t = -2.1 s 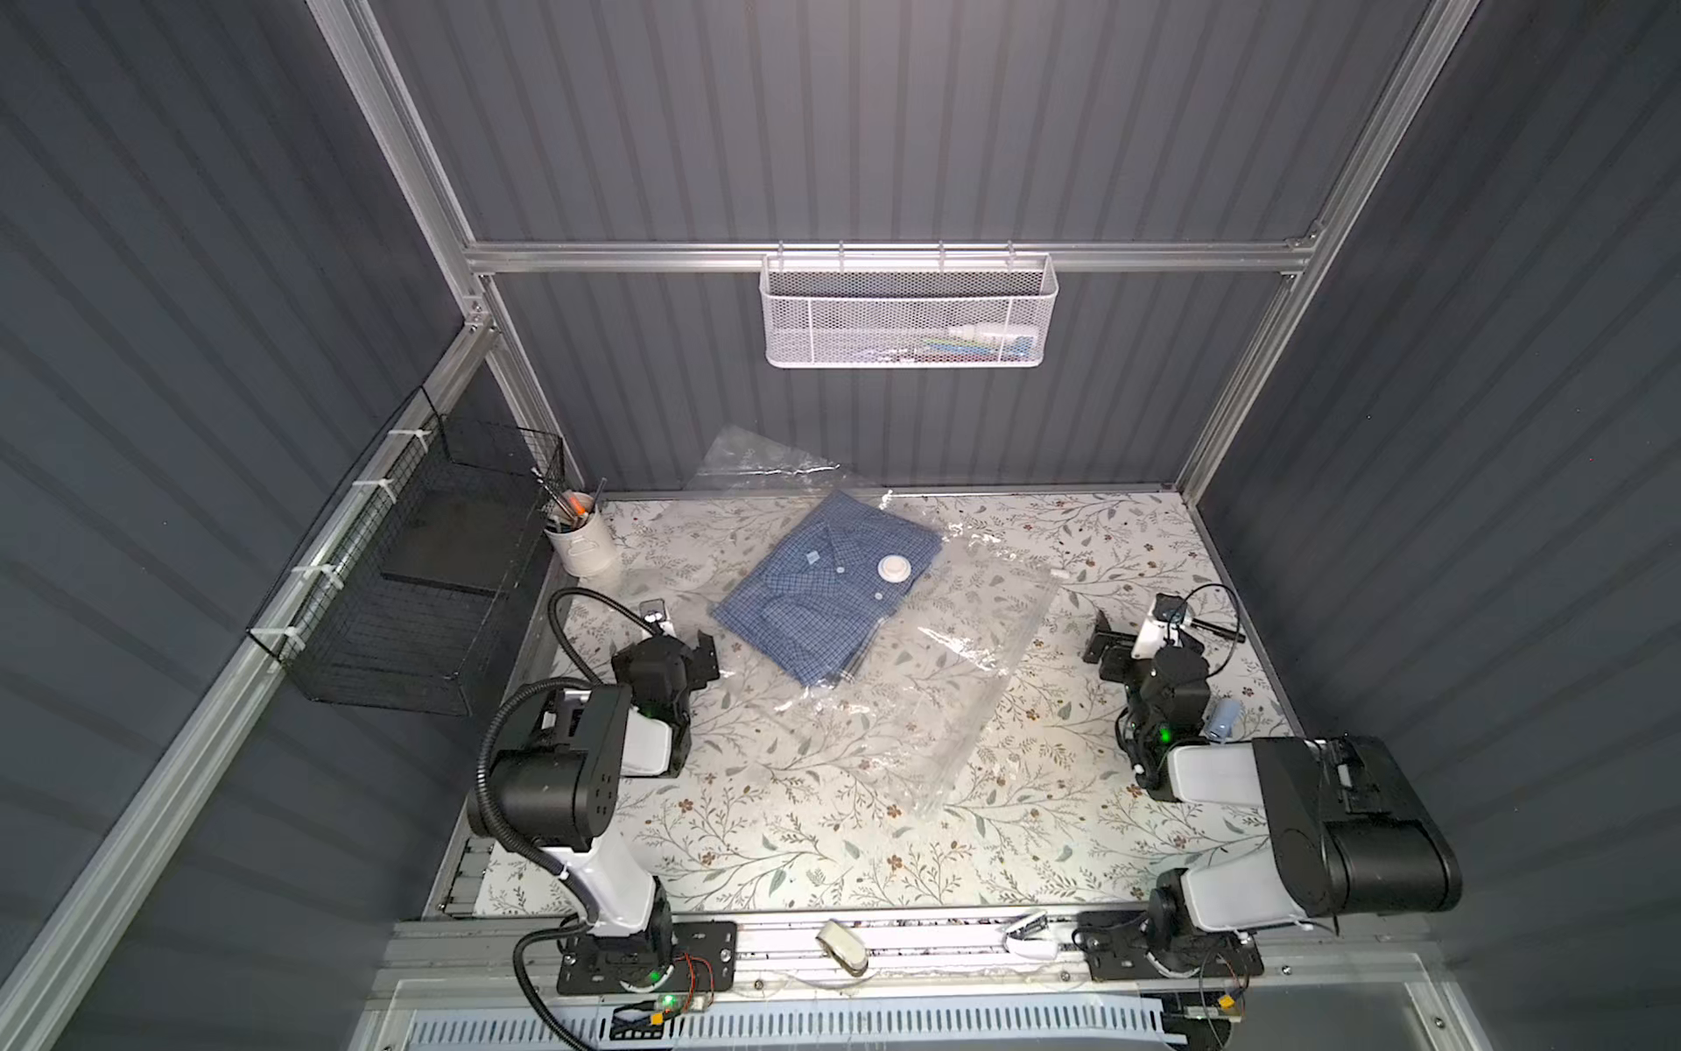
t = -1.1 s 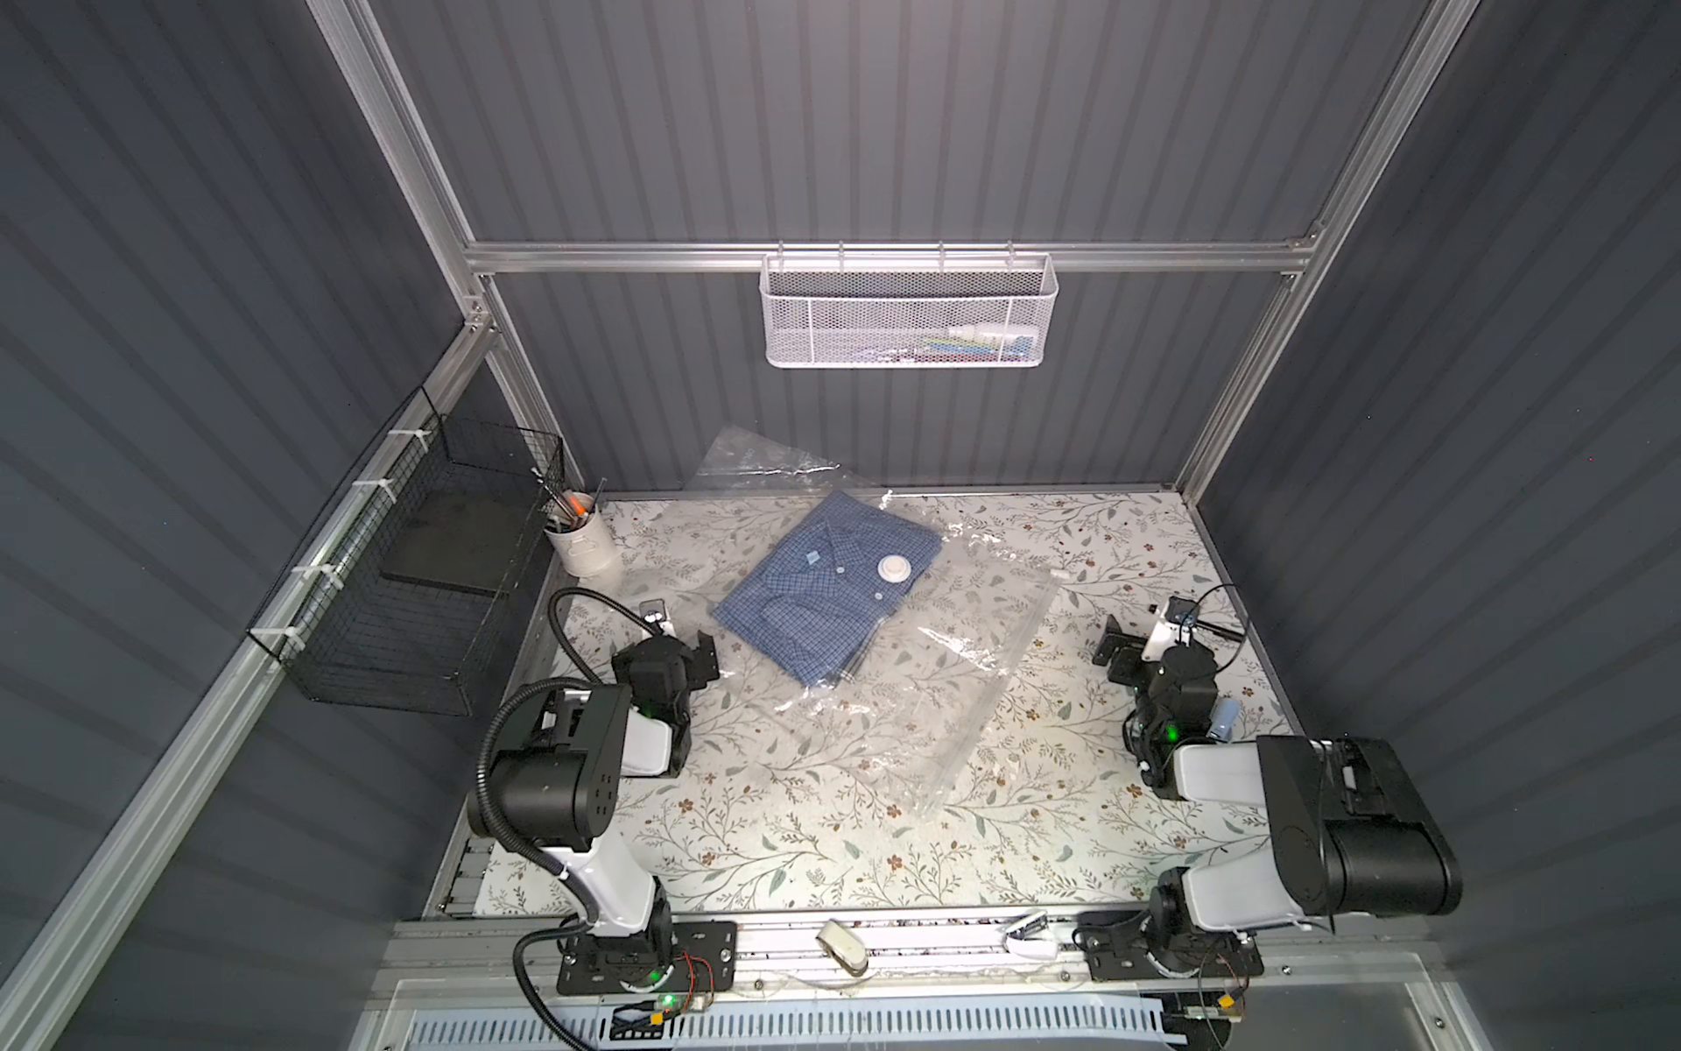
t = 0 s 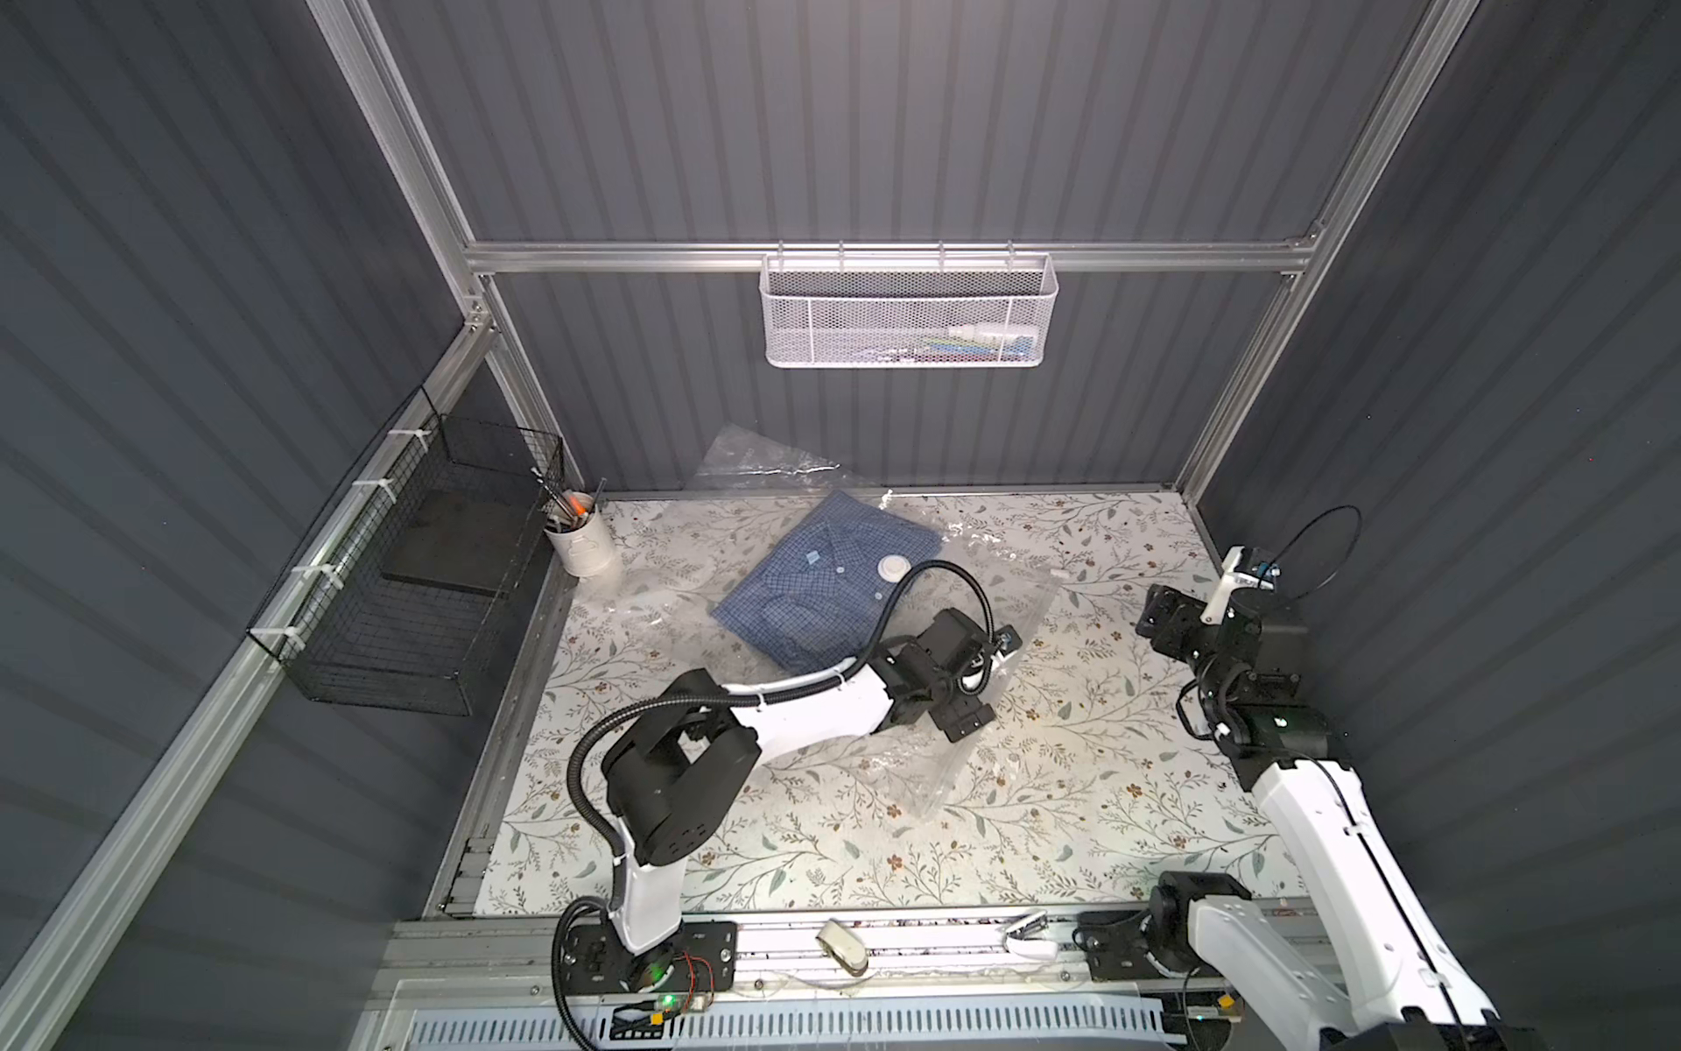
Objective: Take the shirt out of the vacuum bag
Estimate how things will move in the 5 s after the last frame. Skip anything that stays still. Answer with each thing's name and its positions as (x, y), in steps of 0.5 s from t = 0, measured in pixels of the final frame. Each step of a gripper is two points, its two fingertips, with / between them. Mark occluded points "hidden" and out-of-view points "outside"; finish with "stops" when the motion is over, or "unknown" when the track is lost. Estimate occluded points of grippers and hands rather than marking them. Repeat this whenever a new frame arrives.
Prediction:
robot's left gripper: (946, 652)/(981, 709) (953, 670)/(984, 721) (958, 684)/(964, 692) (956, 636)/(958, 637) (941, 629)/(942, 630) (935, 607)/(936, 608) (932, 602)/(933, 603) stops
robot's right gripper: (1153, 589)/(1213, 612) (1140, 605)/(1196, 628) (1132, 615)/(1186, 638) (1068, 643)/(1103, 662) (984, 621)/(1007, 636) (928, 599)/(946, 616) (896, 585)/(909, 599) (886, 579)/(896, 590) (884, 586)/(894, 596) (875, 576)/(885, 585) (863, 576)/(869, 582)

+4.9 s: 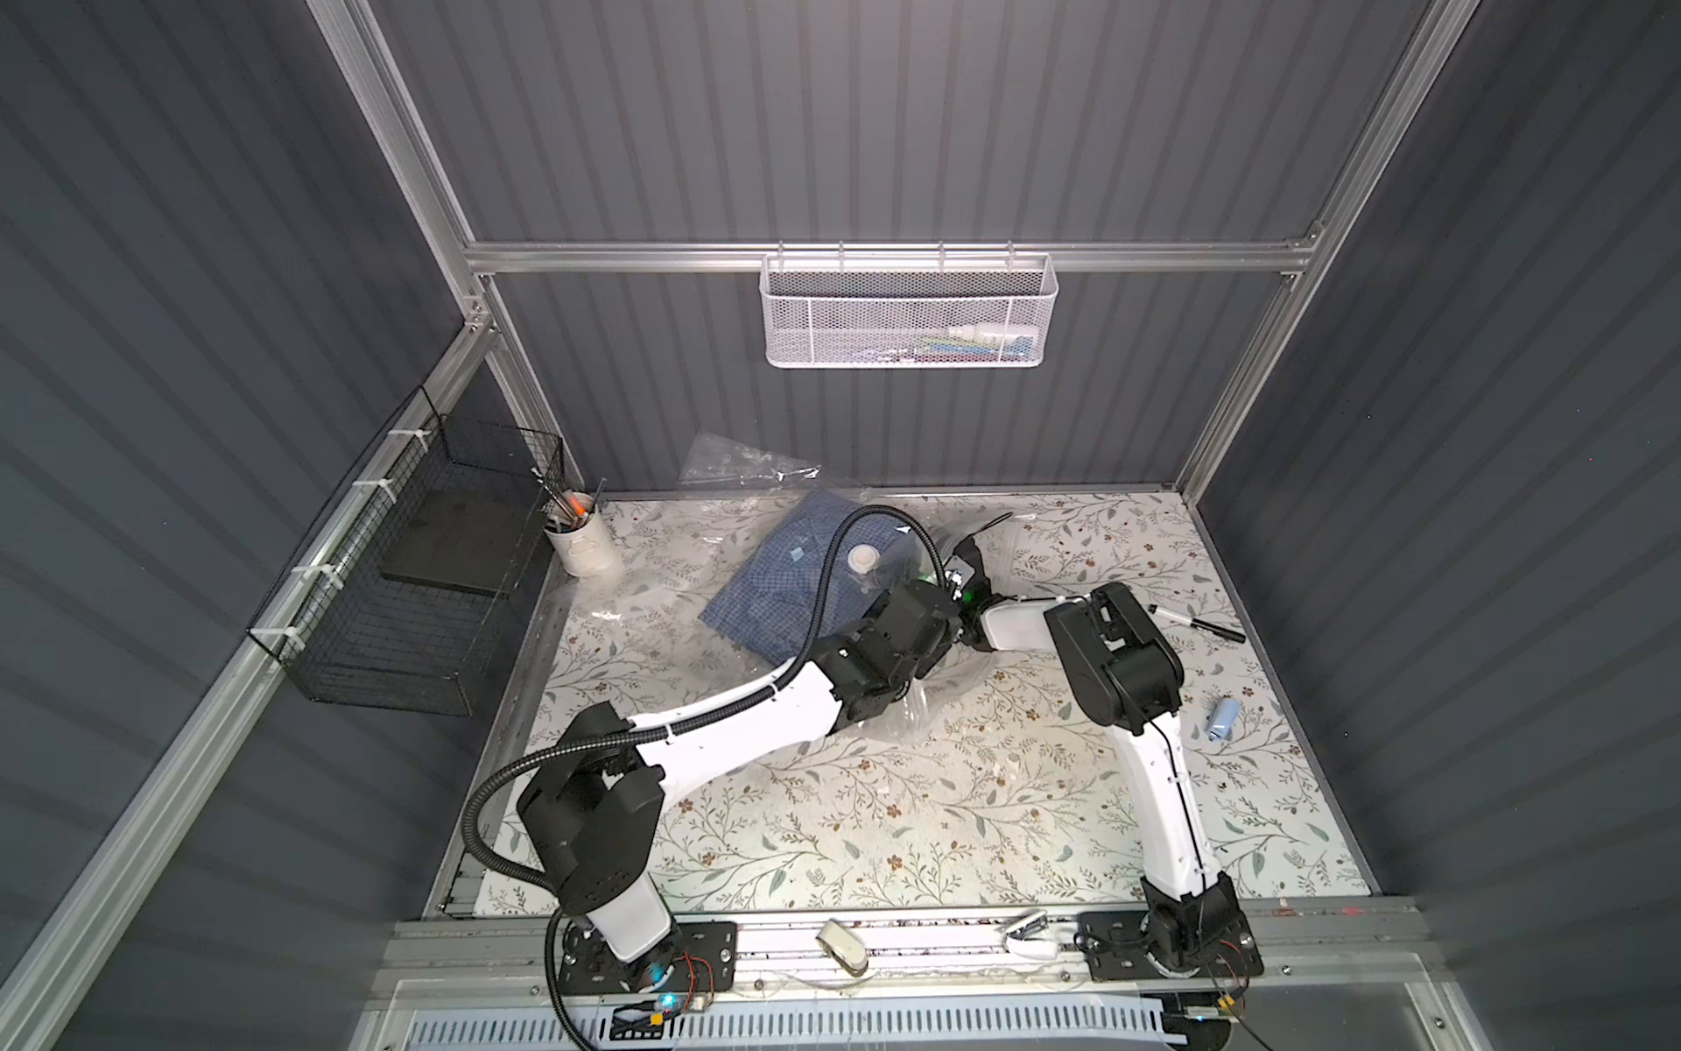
blue checked shirt: (814, 581) (827, 591) (857, 614) (871, 629) (875, 633) (875, 633) (875, 633) (884, 638) (917, 660) (943, 678) (961, 686)
clear vacuum bag: (804, 594) (817, 596) (838, 608) (852, 619) (855, 627) (862, 633) (862, 633) (863, 635) (869, 641) stops
robot's left gripper: (920, 607)/(921, 607) (920, 608)/(921, 609) (916, 622)/(917, 622) (918, 625)/(920, 626) (817, 544)/(881, 572) (742, 591)/(790, 602) (707, 584)/(752, 595) (703, 569)/(747, 581) stops
robot's right gripper: (864, 575)/(872, 583) (884, 583)/(885, 583) (919, 605)/(919, 606) (940, 629)/(941, 630) (941, 636)/(942, 637) (941, 636)/(942, 637) (940, 635)/(941, 636) (948, 635)/(949, 636) (987, 651)/(988, 652) (1014, 618)/(1015, 619) (1040, 677)/(1049, 685)

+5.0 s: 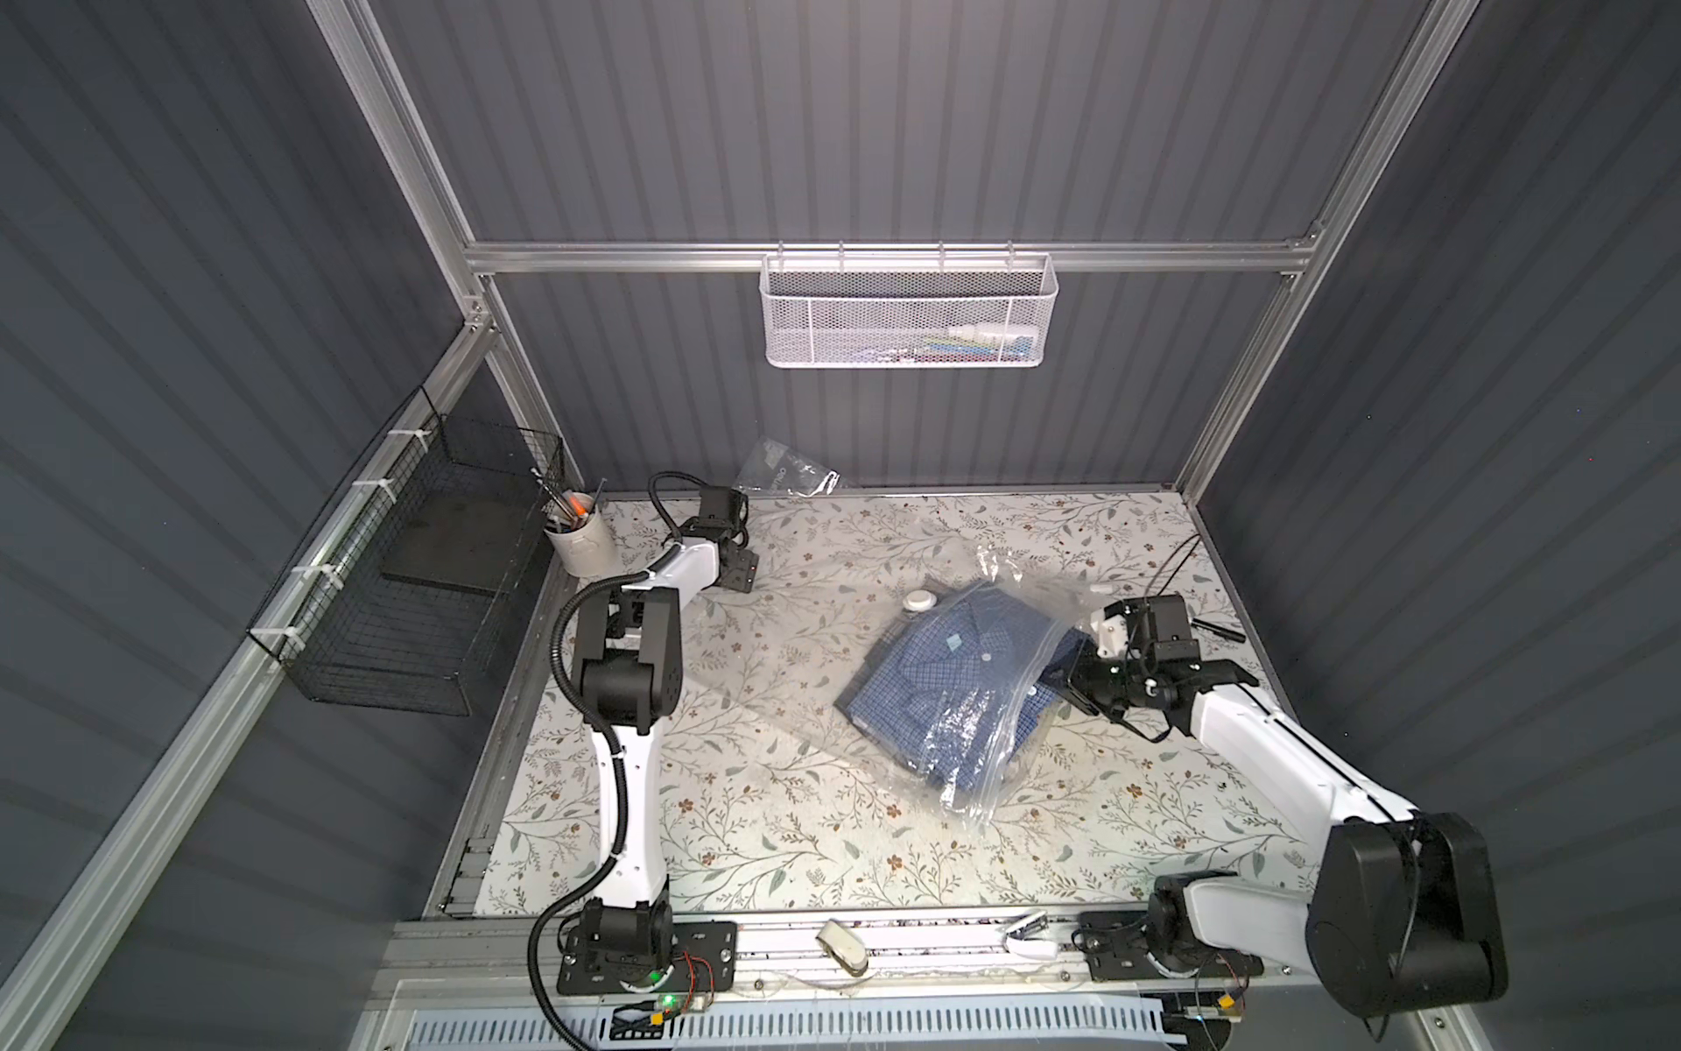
blue checked shirt: (961, 686) (962, 686) (963, 686) (964, 686) (964, 686) (964, 686) (983, 684) (1017, 683) stops
robot's right gripper: (1040, 677)/(1049, 685) (1017, 684)/(1049, 713) (1022, 674)/(1034, 690) (1080, 655)/(1085, 661) (1057, 665)/(1077, 696) (1047, 654)/(1058, 684) (1057, 644)/(1058, 647) (1122, 647)/(1130, 658) (1079, 672)/(1111, 709) (1026, 727)/(1054, 765) (1020, 736)/(1036, 766)

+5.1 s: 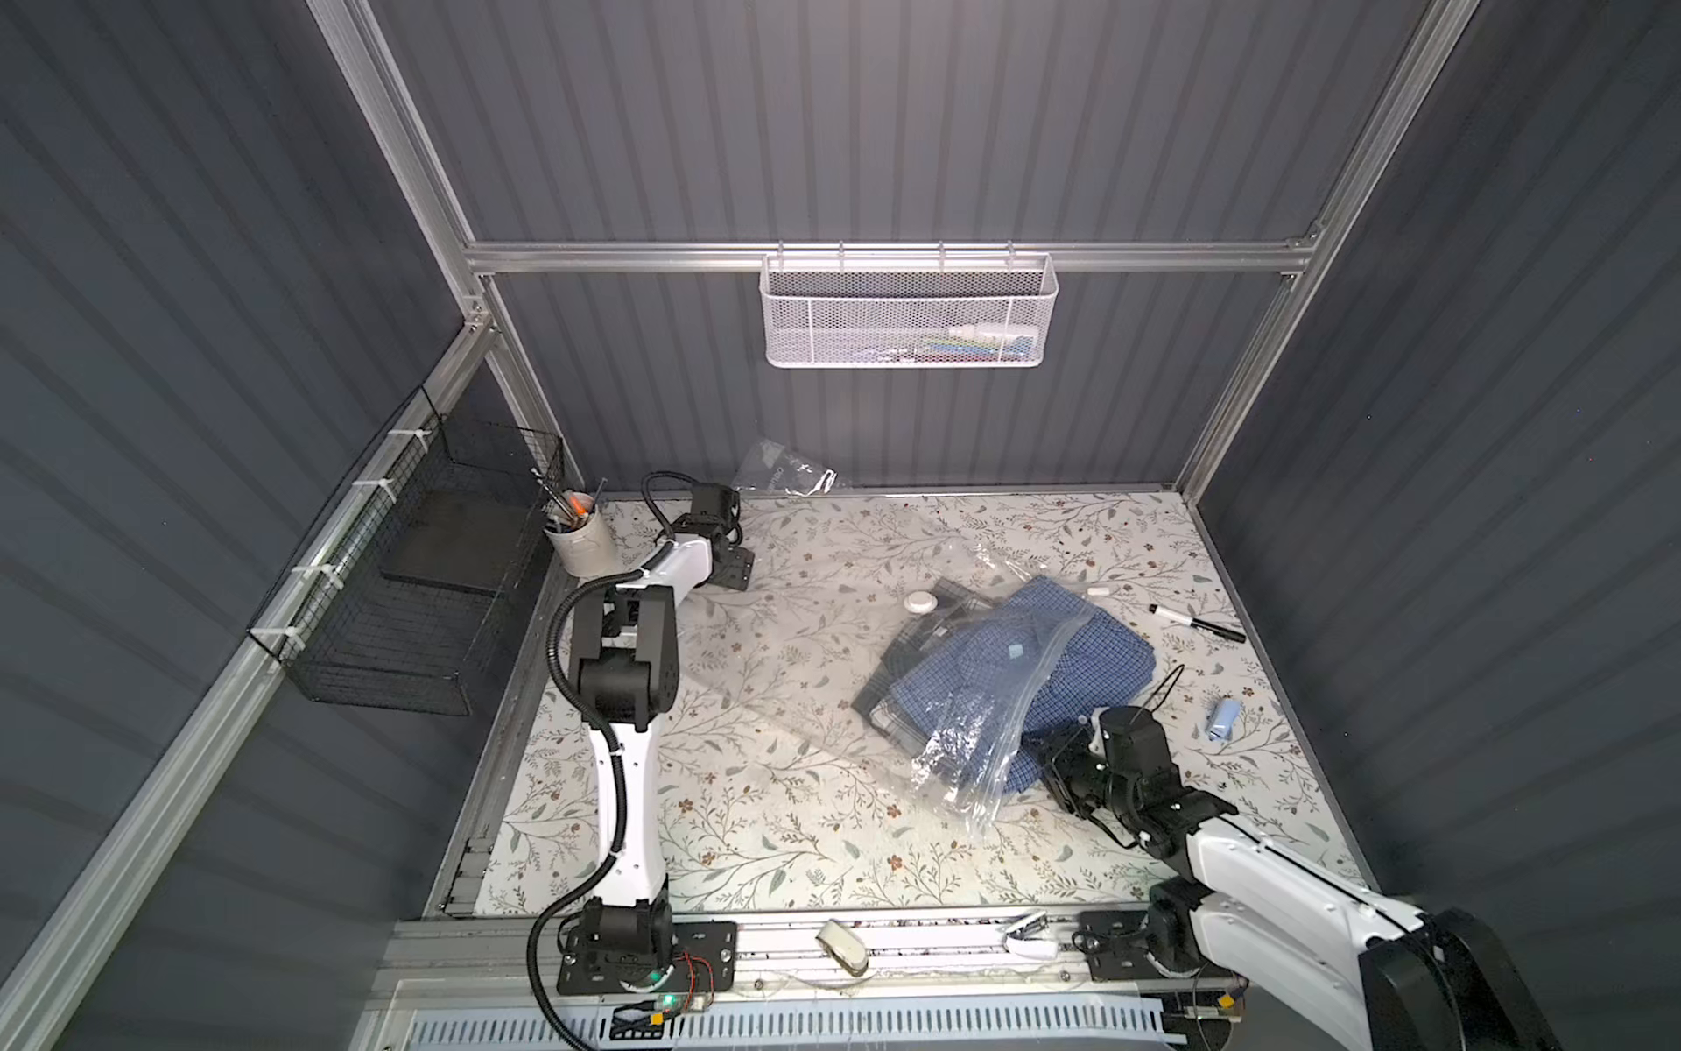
blue checked shirt: (1019, 683) (1019, 683) (1082, 712) (1095, 724) (1098, 730) (1098, 730) (1098, 730) (1100, 731) (1118, 739) (1134, 747) (1137, 749)
robot's left gripper: (693, 568)/(737, 577) (693, 567)/(737, 577) (693, 567)/(736, 577) (693, 567)/(736, 576) (690, 568)/(735, 577) (735, 562)/(783, 575) (809, 625)/(853, 642) (804, 622)/(847, 638) (768, 608)/(812, 619) (760, 605)/(803, 615) (739, 605)/(783, 613)
robot's right gripper: (1022, 739)/(1036, 767) (1039, 754)/(1040, 755) (1117, 784)/(1119, 786) (1156, 779)/(1181, 824) (1111, 683)/(1146, 716) (1060, 672)/(1091, 697) (1055, 677)/(1086, 701) (1065, 691)/(1095, 715) (1092, 697)/(1124, 720) (1091, 668)/(1132, 691) (1037, 641)/(1077, 658)

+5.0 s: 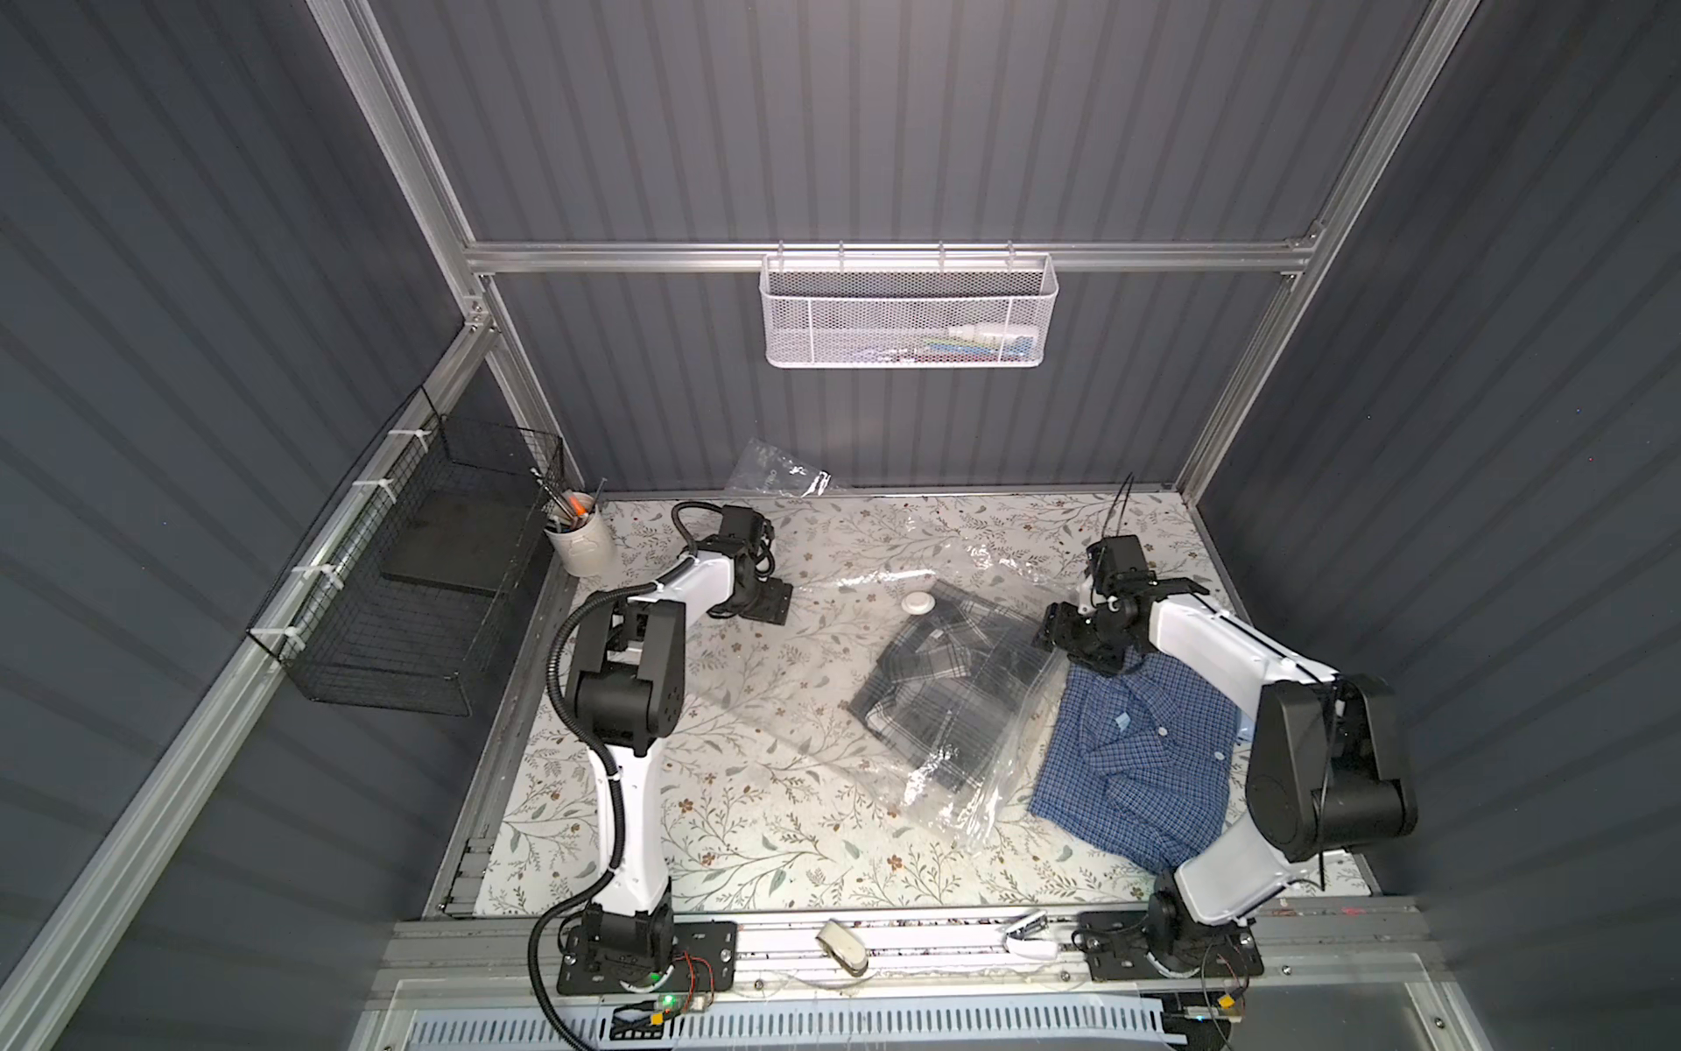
clear vacuum bag: (869, 649) (856, 644) (835, 631) stops
dark grey folded garment: (948, 686) (938, 681) (927, 654) stops
robot's left gripper: (738, 605)/(782, 612) (719, 606)/(764, 611) (716, 606)/(761, 610) (720, 573)/(767, 578) (751, 584)/(797, 593) stops
robot's right gripper: (1034, 643)/(1074, 660) (990, 647)/(1026, 665) (964, 602)/(999, 619) (1031, 587)/(1081, 606) (1076, 654)/(1127, 675) (1074, 697)/(1121, 707) (1085, 712)/(1106, 717) (1068, 693)/(1075, 693) (1060, 670)/(1106, 678) (1103, 682)/(1135, 692) (1079, 664)/(1107, 668)

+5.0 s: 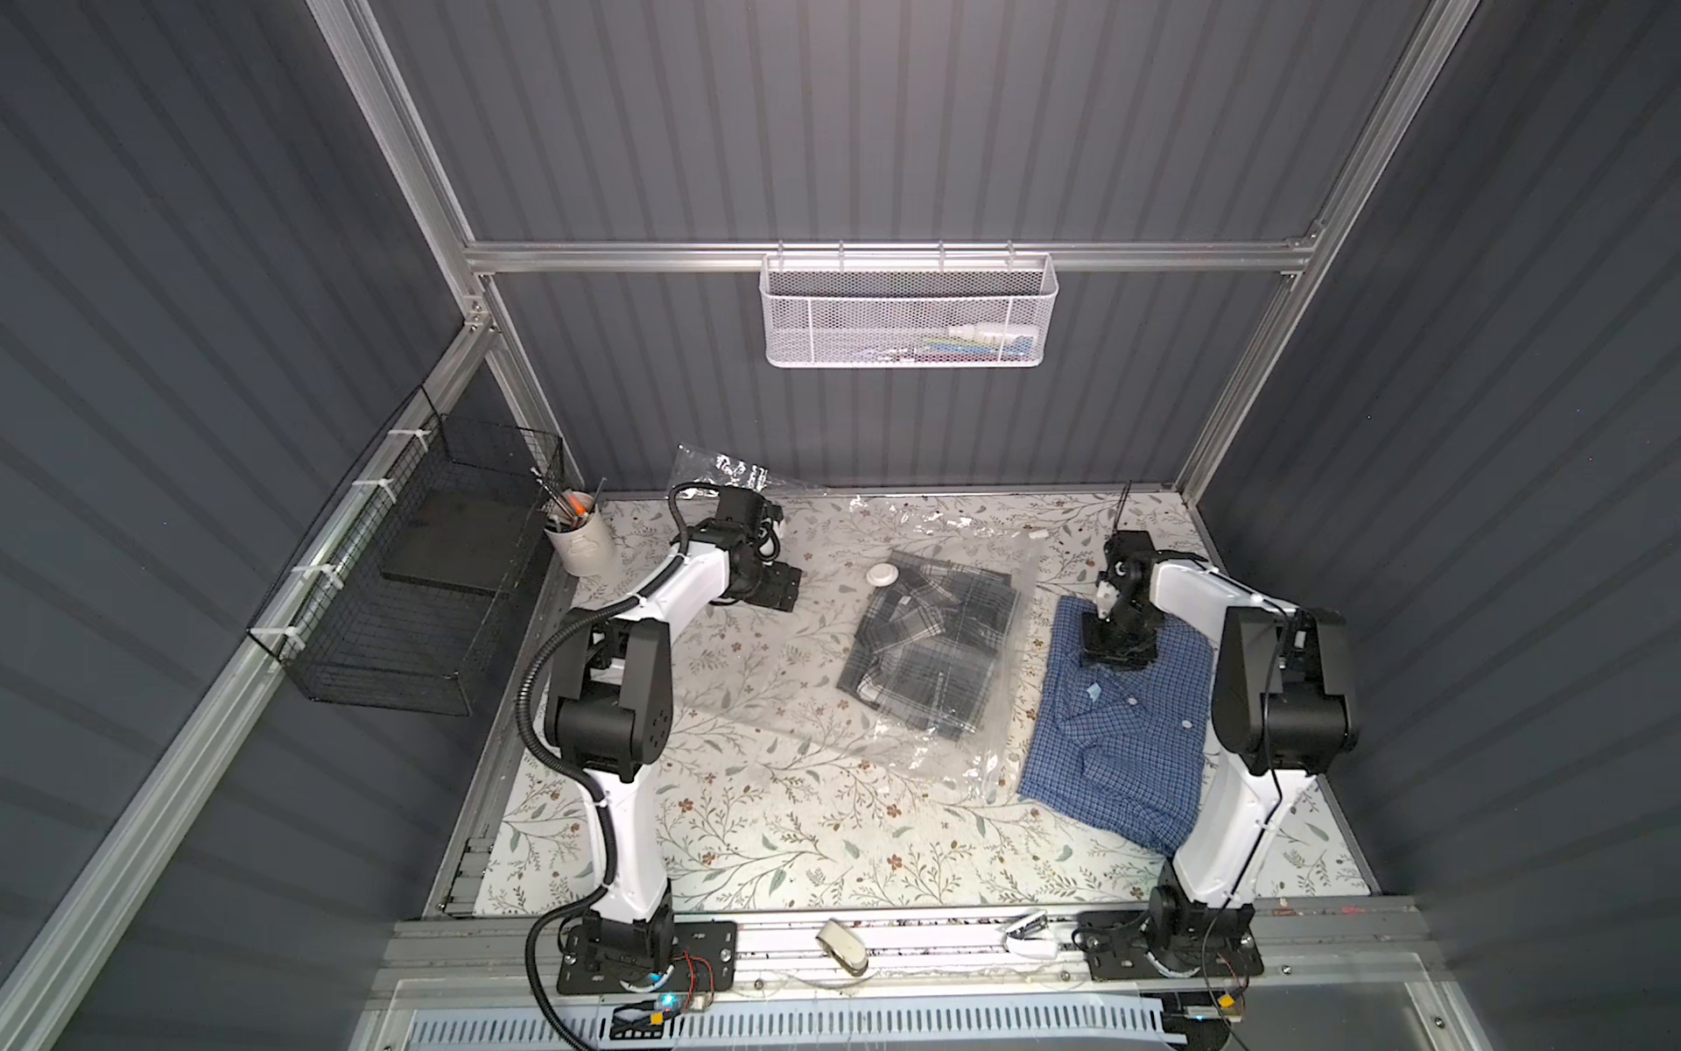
robot's left gripper: (752, 587)/(798, 597) (751, 587)/(796, 597) (751, 587)/(796, 597) (749, 586)/(795, 596) (797, 568)/(845, 586) (975, 638)/(1019, 687) (955, 658)/(993, 703) (960, 655)/(972, 668) (972, 638)/(973, 639) (978, 621)/(979, 622) (976, 619)/(976, 620)
robot's right gripper: (1079, 664)/(1107, 668) (1057, 653)/(1084, 650) (1068, 644)/(1096, 637) (1073, 595)/(1117, 594) (1036, 662)/(1065, 677) (1103, 602)/(1135, 624) (1150, 613)/(1183, 641) (1104, 621)/(1134, 645) (1031, 635)/(1055, 658) (996, 614)/(1017, 637) (976, 621)/(996, 645)

